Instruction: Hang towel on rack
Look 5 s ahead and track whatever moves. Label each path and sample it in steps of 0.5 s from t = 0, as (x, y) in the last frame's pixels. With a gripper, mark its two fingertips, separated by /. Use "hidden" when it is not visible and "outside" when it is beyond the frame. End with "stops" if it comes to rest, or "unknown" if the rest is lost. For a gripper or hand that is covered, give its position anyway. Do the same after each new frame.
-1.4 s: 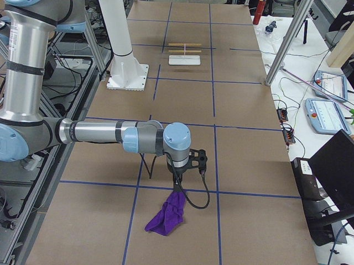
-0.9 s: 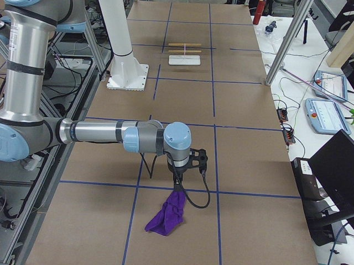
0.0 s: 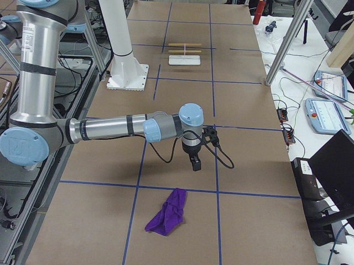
purple towel: (169, 215) (169, 215) (169, 215) (169, 213) (169, 211) (169, 210) (179, 179) (192, 143) (205, 101) (201, 82) (197, 66)
robot's left gripper: outside outside outside outside outside outside outside outside outside (213, 5)/(210, 7) (211, 27)/(215, 27)
robot's right gripper: (189, 153)/(195, 170) (180, 170)/(187, 186) (174, 192)/(181, 207) (167, 197)/(173, 209) (168, 200)/(170, 205) (172, 196)/(172, 196) (180, 165)/(180, 165) (199, 129)/(200, 130) (208, 92)/(208, 92) (203, 65)/(203, 65) (196, 51)/(196, 52)

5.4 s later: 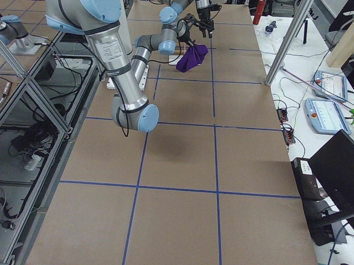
purple towel: (192, 58) (190, 57) (189, 57) (191, 58) (193, 60) (193, 59) (191, 55) (189, 51) (189, 51) (190, 54) (190, 55)
robot's left gripper: (205, 38)/(210, 39) (198, 45)/(203, 46) (197, 48)/(201, 48) (198, 48)/(198, 48) (197, 46)/(197, 46) (194, 42)/(194, 42) (190, 38)/(190, 38) (191, 35)/(191, 35) (191, 35)/(191, 35) (197, 29)/(193, 32) (202, 15)/(198, 19)
robot's right gripper: (192, 46)/(193, 46) (190, 45)/(190, 45) (189, 45)/(189, 45) (189, 46)/(189, 46) (189, 51)/(193, 55) (196, 67)/(205, 76) (202, 95)/(212, 104) (201, 117)/(211, 128) (198, 126)/(207, 139) (187, 148)/(192, 164) (179, 162)/(180, 180)

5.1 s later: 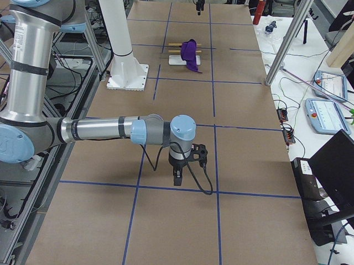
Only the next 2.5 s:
robot's left gripper: (203, 11)/(199, 15) outside/(198, 2) outside/(197, 1) outside stops

